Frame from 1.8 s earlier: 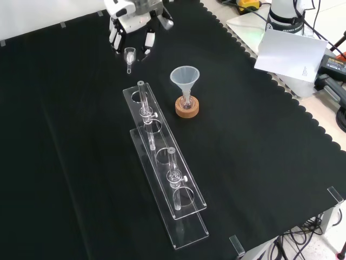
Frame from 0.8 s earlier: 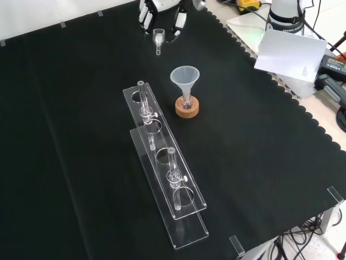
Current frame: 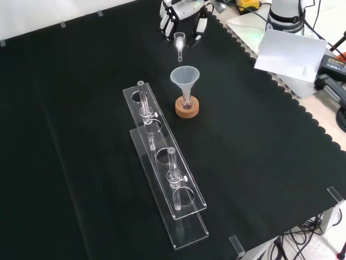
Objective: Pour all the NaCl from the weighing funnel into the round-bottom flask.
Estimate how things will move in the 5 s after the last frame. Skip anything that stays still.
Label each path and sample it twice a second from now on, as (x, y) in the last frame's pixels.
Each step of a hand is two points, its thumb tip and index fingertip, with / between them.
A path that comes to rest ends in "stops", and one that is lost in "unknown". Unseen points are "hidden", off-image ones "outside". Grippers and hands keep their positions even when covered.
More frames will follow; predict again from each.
glass weighing funnel: (180, 44) (180, 49) (180, 50) (179, 51) (179, 51) (179, 51) (179, 51) stops

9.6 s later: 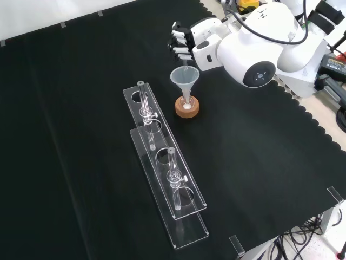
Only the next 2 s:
glass weighing funnel: (185, 54) (185, 53) (184, 52) (183, 51) (179, 43)
white five-fingered robot hand: (194, 46)/(176, 42) (193, 46)/(176, 41) (193, 45)/(176, 41) (192, 44)/(174, 39) (188, 37)/(170, 32)

